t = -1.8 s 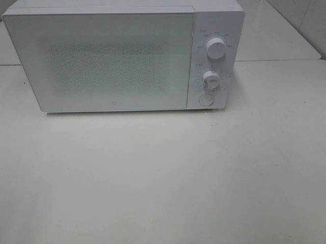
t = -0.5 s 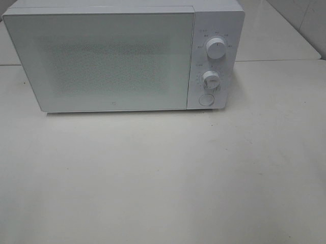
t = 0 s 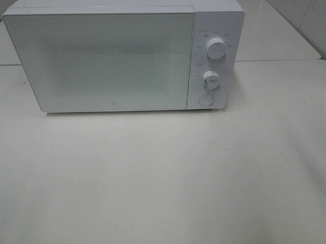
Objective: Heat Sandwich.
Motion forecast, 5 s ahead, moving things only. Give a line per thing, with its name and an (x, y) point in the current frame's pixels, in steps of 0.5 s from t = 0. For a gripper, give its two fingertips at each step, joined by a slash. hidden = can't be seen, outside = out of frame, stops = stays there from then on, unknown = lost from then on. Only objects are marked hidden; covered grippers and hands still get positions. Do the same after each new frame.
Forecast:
black robot gripper: outside (312, 55)/(316, 53) (284, 76)/(288, 74) (257, 95)/(260, 93) (233, 109)/(236, 108) (225, 113)/(228, 113) (231, 111)/(233, 112) (238, 109)/(239, 111) (240, 110)/(240, 113) (239, 112)/(239, 116) (221, 110)/(221, 114)

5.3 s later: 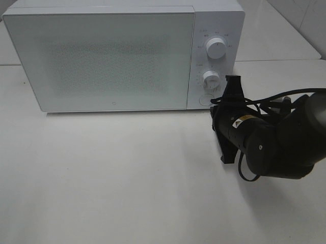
white microwave door: (105, 61) (105, 61) (105, 61) (105, 61) (105, 62) (93, 85) (57, 113) (43, 120) stops
black robot gripper: (214, 109)/(214, 113) (212, 104)/(212, 107) (208, 100)/(208, 103) (206, 98)/(206, 101) (204, 98)/(204, 101) (203, 97)/(203, 100) (203, 97)/(203, 100) (202, 97)/(202, 100) (200, 98)/(201, 101) (199, 100)/(199, 103) (198, 105)/(199, 107)

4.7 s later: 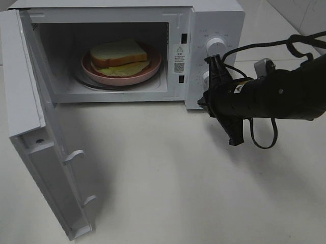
black robot gripper: (198, 101)/(199, 104) (200, 109)/(202, 111) (211, 121)/(213, 124) (221, 136)/(223, 137) (223, 143)/(224, 141) (226, 149)/(225, 130) (232, 162)/(228, 112) (225, 155)/(220, 99) (200, 134)/(197, 83) (177, 120)/(175, 76) (154, 106)/(153, 68)

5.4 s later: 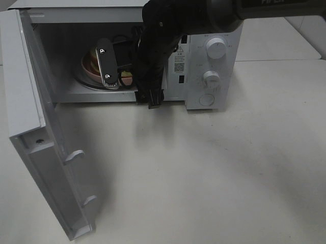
pink plate with sandwich: (121, 63) (121, 63) (121, 63) (124, 64) (125, 66) (124, 67) (121, 69) (121, 73) (137, 89) (157, 100) (179, 110)
black robot gripper: (137, 95)/(137, 62) (127, 94)/(128, 63) (124, 95)/(126, 69) (126, 89)/(127, 78) (128, 88)/(129, 83) (131, 90)/(131, 85) (135, 93)/(134, 88) (141, 99)/(140, 93) (161, 115)/(159, 109) (186, 126)/(183, 120) (214, 138)/(211, 131)

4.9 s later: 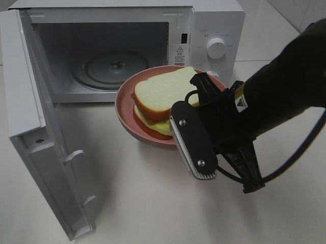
pink plate with sandwich: (172, 107) (200, 120) (222, 119) (255, 113) (297, 116) (325, 125) (325, 126) (325, 127) (325, 130) (325, 138) (325, 148)
black robot gripper: (205, 135)/(203, 128) (239, 151)/(236, 144) (265, 152)/(262, 144) (291, 146)/(289, 138) (314, 146)/(313, 139) (325, 152)/(325, 145) (325, 151)/(325, 144) (325, 147)/(325, 141) (325, 145)/(325, 140) (325, 152)/(325, 147) (325, 162)/(325, 158)

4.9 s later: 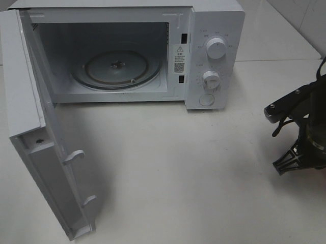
pink plate with sandwich: (325, 147) (325, 152) (325, 155) stops
black robot gripper: (325, 161)/(325, 157) (322, 165)/(324, 162) (320, 168)/(323, 164) (313, 172)/(324, 161) (301, 175)/(325, 154) (295, 169)/(325, 149) (301, 170)/(325, 154) (311, 167)/(325, 154) (323, 161)/(325, 150) outside outside

